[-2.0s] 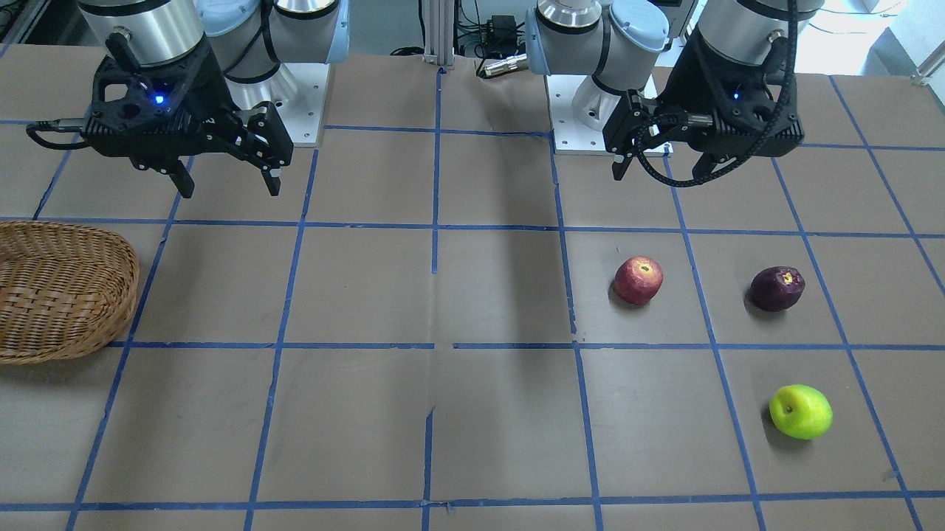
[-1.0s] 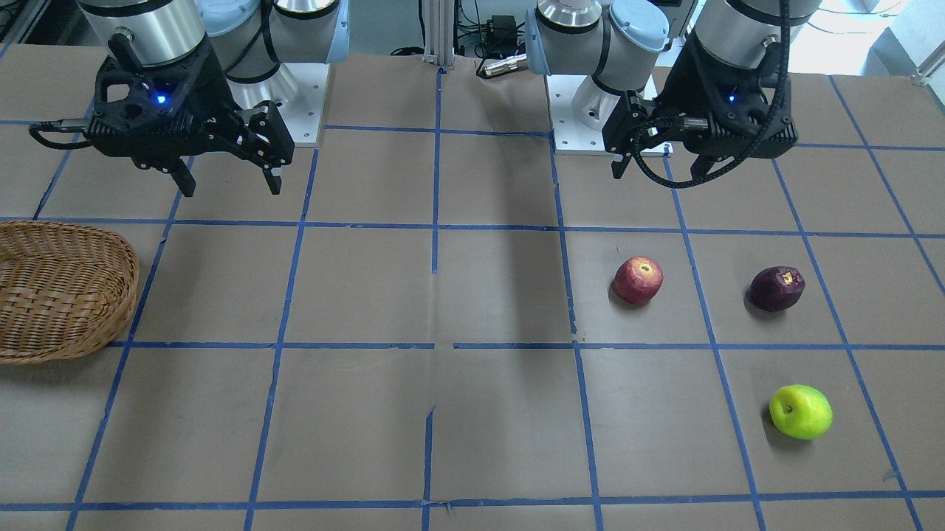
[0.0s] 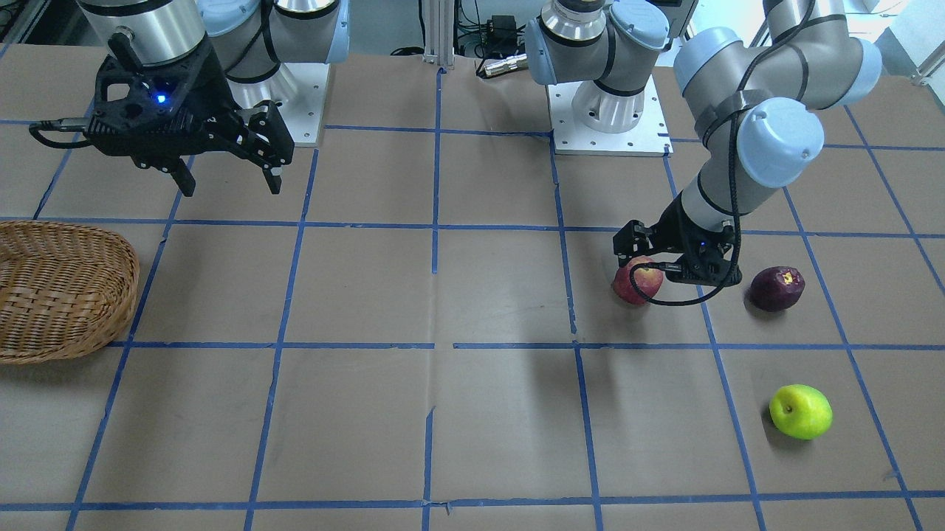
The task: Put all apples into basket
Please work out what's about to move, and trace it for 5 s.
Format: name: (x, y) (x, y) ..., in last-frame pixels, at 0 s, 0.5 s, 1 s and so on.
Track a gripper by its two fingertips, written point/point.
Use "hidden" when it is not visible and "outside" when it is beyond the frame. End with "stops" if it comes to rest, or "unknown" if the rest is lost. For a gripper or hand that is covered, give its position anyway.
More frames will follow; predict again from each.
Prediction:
red apple: (638, 280) (638, 280) (638, 280) (594, 288) (537, 297) (480, 307) (436, 332) (430, 340) stops
robot's left gripper: (675, 267)/(622, 262) (662, 279)/(612, 272) (660, 280)/(613, 275) (654, 286)/(609, 282) (628, 293)/(590, 292) (507, 306)/(463, 304) (450, 328)/(406, 326) (453, 340)/(405, 338) (504, 340)/(446, 340) (675, 304)/(614, 306) (789, 293)/(733, 287)
robot's right gripper: (275, 190)/(196, 192) (275, 190)/(196, 192) (275, 190)/(197, 192) (275, 190)/(196, 192) (275, 190)/(197, 192) (275, 190)/(197, 192) (275, 190)/(197, 192) (275, 191)/(197, 193) (284, 217)/(208, 218) (377, 314)/(312, 311) (447, 347)/(391, 339)

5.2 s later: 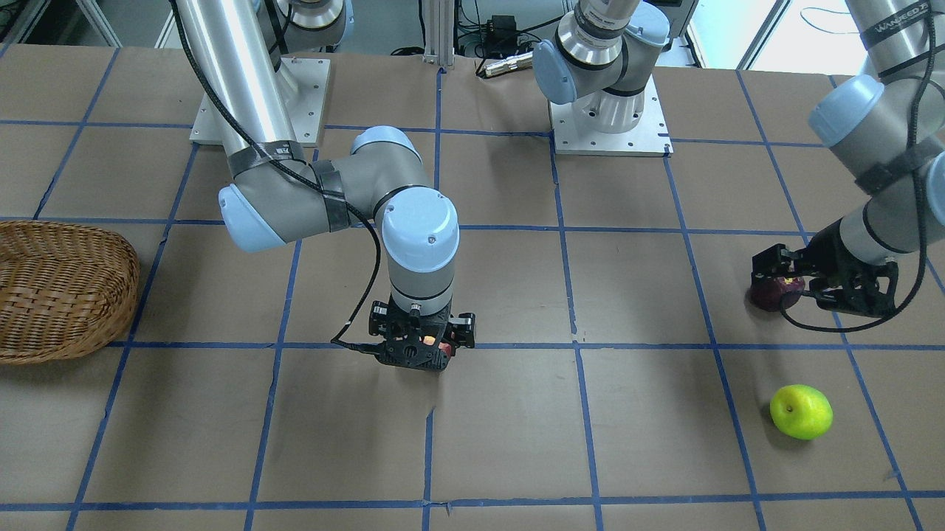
red apple: (430, 345) (430, 345) (424, 344) (294, 327) (164, 310) hidden hidden hidden hidden (2, 319) (2, 319)
dark purple apple: (777, 288) (777, 288) (775, 288) (747, 293) (718, 297) (641, 313) (522, 338) (438, 356) stops
robot's left gripper: (804, 289)/(751, 281) (806, 286)/(759, 278) (795, 297)/(749, 289) (783, 299)/(745, 291) (771, 299)/(730, 290) (626, 320)/(580, 315) (495, 344)/(447, 345) (462, 360)/(416, 363) (464, 360)/(411, 365) (527, 359)/(470, 361) (720, 368)/(663, 360)
robot's right gripper: (450, 349)/(396, 341) (453, 358)/(400, 351) (450, 357)/(408, 352) (398, 361)/(351, 355) (222, 328)/(167, 325) (66, 304)/(9, 306) outside outside outside (70, 299)/(2, 314) (214, 335)/(146, 344)

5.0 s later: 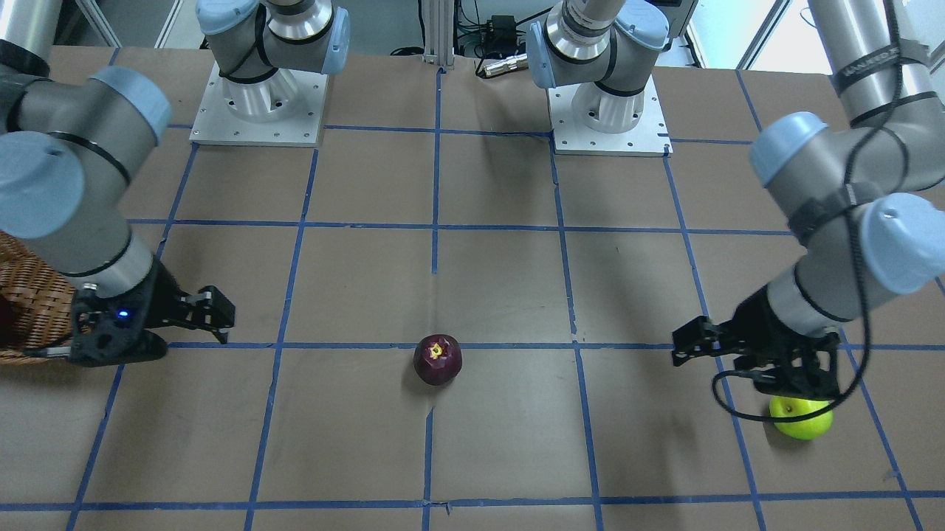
dark purple apple: (437, 358) (437, 358) (437, 358) (437, 358) (437, 358) (431, 364) (405, 371) (266, 375) (130, 347) (94, 334) (58, 321)
green apple: (800, 412) (800, 412) (800, 412) (800, 412) (800, 412) (798, 412) (780, 408) (659, 383) (522, 377) (486, 369) (449, 362)
robot's left gripper: (731, 368)/(674, 360) (828, 378)/(777, 365) (841, 398)/(790, 384) (832, 407)/(784, 393) (810, 412)/(768, 403) (825, 423)/(789, 416) (796, 409)/(758, 403) (671, 378)/(629, 379) (488, 356)/(444, 361) (453, 349)/(409, 352) (450, 350)/(407, 354)
robot's right gripper: (223, 337)/(156, 345) (371, 352)/(309, 349) (442, 336)/(385, 328) (456, 348)/(400, 338) (462, 364)/(409, 355) (462, 368)/(415, 360) (440, 372)/(393, 363) (300, 377)/(246, 371) (113, 334)/(54, 339) (41, 312)/outside (53, 309)/outside

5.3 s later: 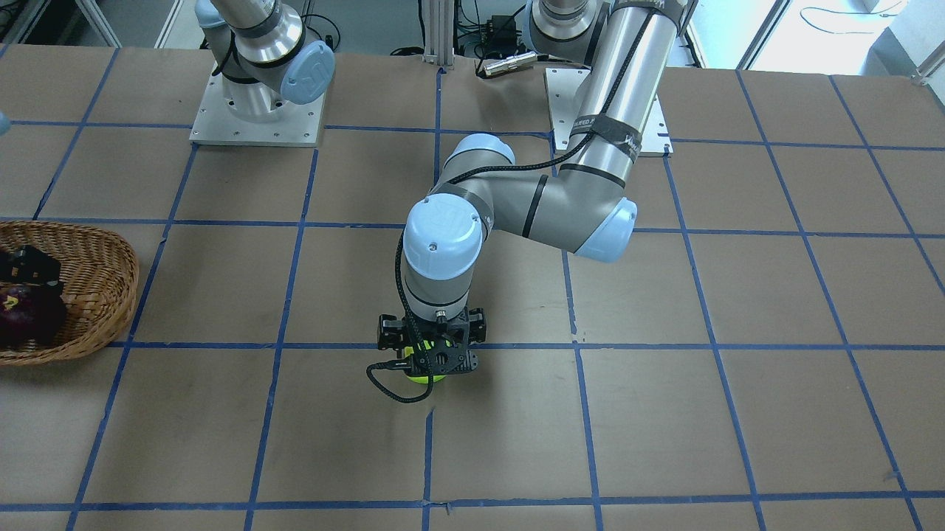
green apple: (427, 357) (427, 357) (427, 357) (427, 357) (387, 358) (326, 359) (265, 361) (156, 339) (77, 316) stops
robot's left gripper: (457, 348)/(403, 352) (504, 326)/(441, 330) (599, 252)/(531, 249) (713, 179)/(642, 179) (696, 175)/(625, 177) (681, 179)/(609, 180) stops
robot's right gripper: (60, 291)/outside (128, 272)/(64, 284) (289, 317)/(225, 322) (427, 340)/(368, 346) (451, 350)/(397, 359) (447, 359)/(399, 367) (355, 365)/(306, 368) (185, 342)/(135, 341) (96, 305)/(46, 311) (85, 298)/(27, 306) (80, 258)/(13, 266)

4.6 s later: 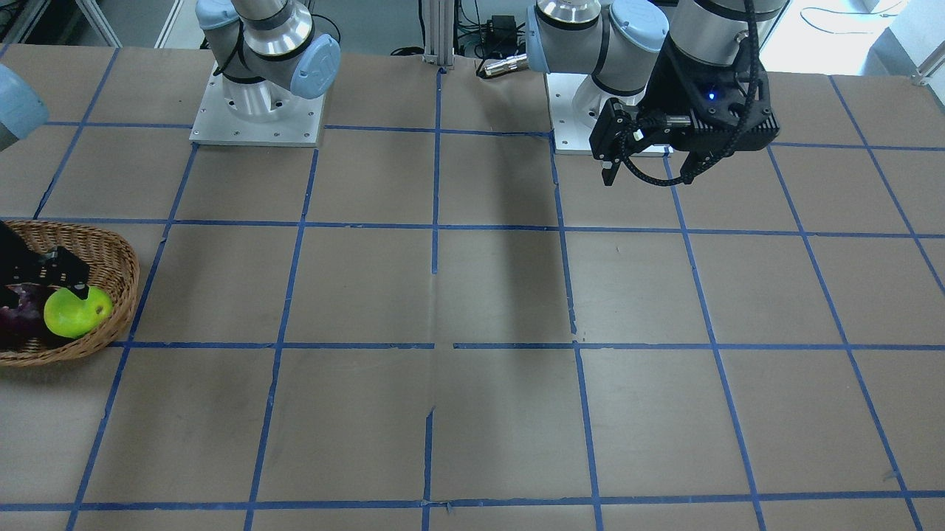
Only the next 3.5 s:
robot's right gripper: (85, 295)/(21, 303) (82, 237)/(14, 244) (149, 170)/(75, 172) (227, 171)/(152, 165) (258, 196)/(180, 189) stops

